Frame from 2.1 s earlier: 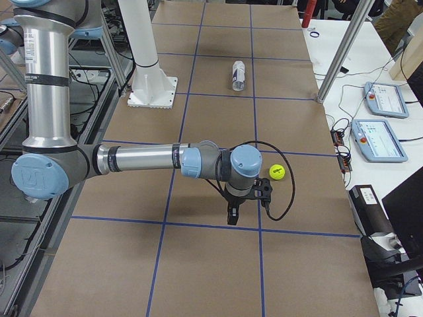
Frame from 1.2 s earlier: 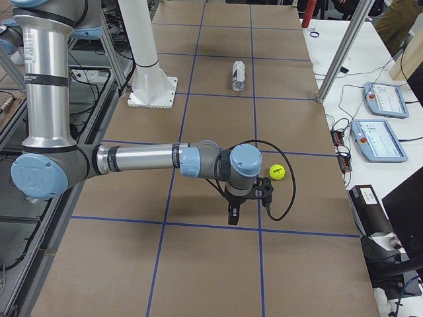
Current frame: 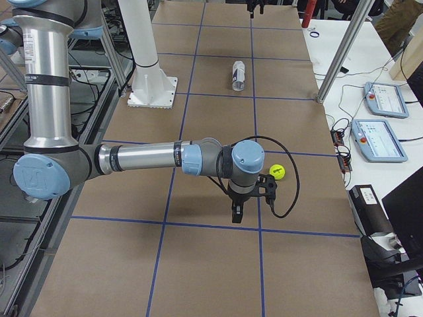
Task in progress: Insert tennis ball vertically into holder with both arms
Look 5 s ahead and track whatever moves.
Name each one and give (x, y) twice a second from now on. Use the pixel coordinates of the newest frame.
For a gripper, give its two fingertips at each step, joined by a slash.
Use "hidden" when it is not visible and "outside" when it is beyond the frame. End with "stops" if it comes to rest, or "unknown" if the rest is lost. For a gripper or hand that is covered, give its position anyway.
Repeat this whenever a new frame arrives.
robot's left gripper: (260, 15)/(251, 19) (259, 40)/(247, 43) (258, 59)/(244, 61) (253, 70)/(238, 71) (251, 77)/(236, 77) (248, 80)/(234, 80) (245, 84)/(230, 83) stops

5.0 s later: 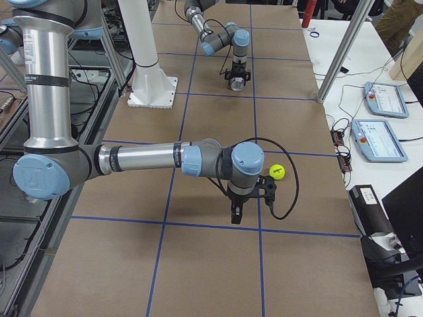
clear tennis ball can: (238, 75) (238, 75) (238, 75) (239, 75) (241, 73) (243, 71) stops
robot's left gripper: (243, 86)/(229, 86) (243, 87)/(229, 87) (243, 88)/(230, 87) (243, 87)/(231, 87) (246, 80)/(234, 80) (250, 72)/(237, 75) (256, 62)/(243, 67) (255, 54)/(243, 58) (256, 51)/(244, 54) (255, 53)/(244, 56) (252, 56)/(241, 59)

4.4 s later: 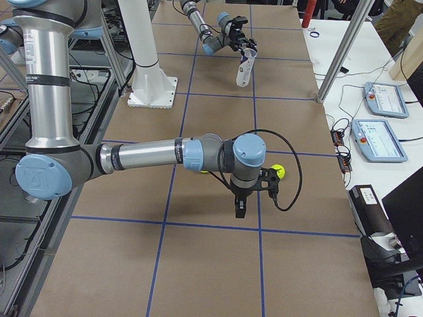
robot's left gripper: (255, 53)/(244, 56) (253, 56)/(242, 58) (250, 58)/(239, 60) (249, 59)/(238, 62) (249, 59)/(238, 62) (249, 59)/(238, 62) (250, 59)/(236, 62) (250, 56)/(237, 58) (254, 43)/(240, 46) (251, 35)/(238, 38) (248, 43)/(236, 46)

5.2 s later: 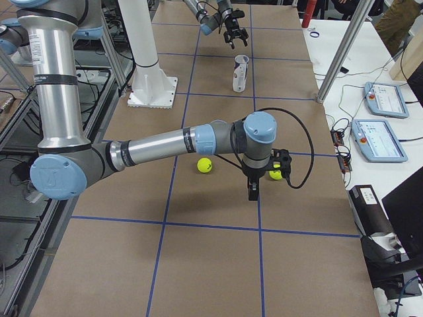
yellow tennis ball: (205, 165) (205, 165) (205, 165) (205, 165) (205, 165) (205, 165) (205, 164) (208, 159) (219, 146) (231, 133) (236, 127)
robot's left gripper: (245, 47)/(233, 50) (241, 53)/(229, 56) (241, 55)/(229, 57) (242, 56)/(230, 58) (242, 56)/(230, 58) (242, 56)/(230, 59) (242, 56)/(230, 59) (242, 56)/(230, 59) (240, 60)/(228, 62) (237, 69)/(225, 71) (240, 76)/(227, 78)
robot's right gripper: (251, 175)/(252, 197) (250, 146)/(248, 165) (228, 147)/(227, 165) (214, 150)/(215, 167) (208, 154)/(209, 170) (206, 158)/(207, 174) (205, 159)/(207, 174) (208, 155)/(210, 166) (221, 141)/(223, 154) (235, 127)/(237, 140) (239, 119)/(242, 132)

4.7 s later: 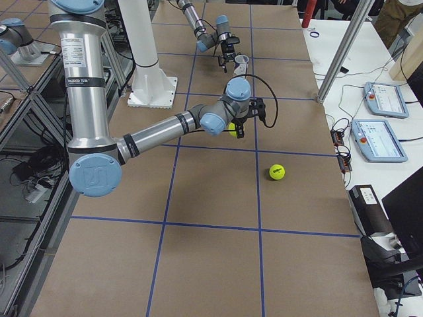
yellow tennis ball: (235, 129) (237, 127) (238, 124) (239, 122) (239, 122) (239, 122) (239, 122) (239, 122) (239, 122) (240, 120) (242, 114)
robot's left gripper: (238, 72)/(226, 74) (240, 77)/(227, 79) (240, 77)/(228, 80) (242, 76)/(229, 80) (242, 77)/(229, 81) (242, 78)/(229, 82) (242, 78)/(229, 82) (243, 78)/(230, 82) (244, 78)/(232, 82) stops
robot's right gripper: (237, 123)/(239, 136) (240, 118)/(242, 131) (241, 117)/(243, 129) (241, 116)/(244, 129) (241, 116)/(244, 129) (241, 116)/(244, 128) (241, 116)/(244, 128) (241, 116)/(244, 129) (241, 116)/(244, 129) (241, 116)/(244, 129) (242, 113)/(245, 125)

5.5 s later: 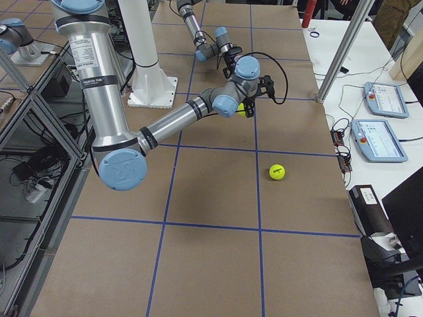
yellow tennis ball: (244, 109) (248, 85) (245, 61) (243, 50) (244, 50) (246, 49) (246, 50) (246, 51) (245, 52) (242, 69) (240, 85)
robot's right gripper: (245, 103)/(248, 115) (250, 78)/(254, 90) (246, 52)/(248, 64) (242, 40)/(244, 51) (245, 41)/(247, 52) (248, 45)/(250, 55) (248, 45)/(250, 55) (247, 47)/(249, 56) (247, 48)/(249, 58) (247, 46)/(249, 58) (247, 44)/(249, 58)

